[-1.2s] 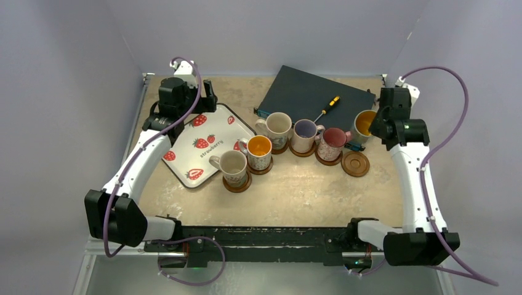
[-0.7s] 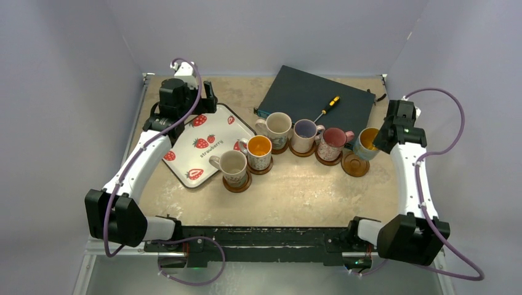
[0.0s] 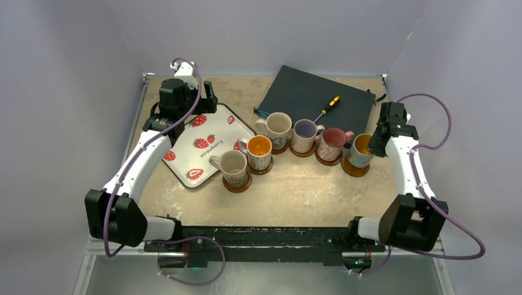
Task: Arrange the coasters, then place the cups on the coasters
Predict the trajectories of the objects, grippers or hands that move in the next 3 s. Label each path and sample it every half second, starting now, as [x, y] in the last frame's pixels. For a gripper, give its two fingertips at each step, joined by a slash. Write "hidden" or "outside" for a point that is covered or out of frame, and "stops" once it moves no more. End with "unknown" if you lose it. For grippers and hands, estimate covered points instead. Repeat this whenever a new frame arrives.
robot's left gripper: [196, 99]/[217, 99] [196, 99]/[216, 99] [196, 99]/[216, 99] [196, 99]/[216, 99] [196, 99]/[216, 99] [186, 98]/[208, 96] [164, 95]/[191, 90]
robot's right gripper: [375, 152]/[375, 152] [373, 153]/[374, 153] [372, 155]/[372, 155] [372, 155]/[372, 156] [368, 150]/[379, 156] [375, 122]/[397, 134] [390, 97]/[419, 105]

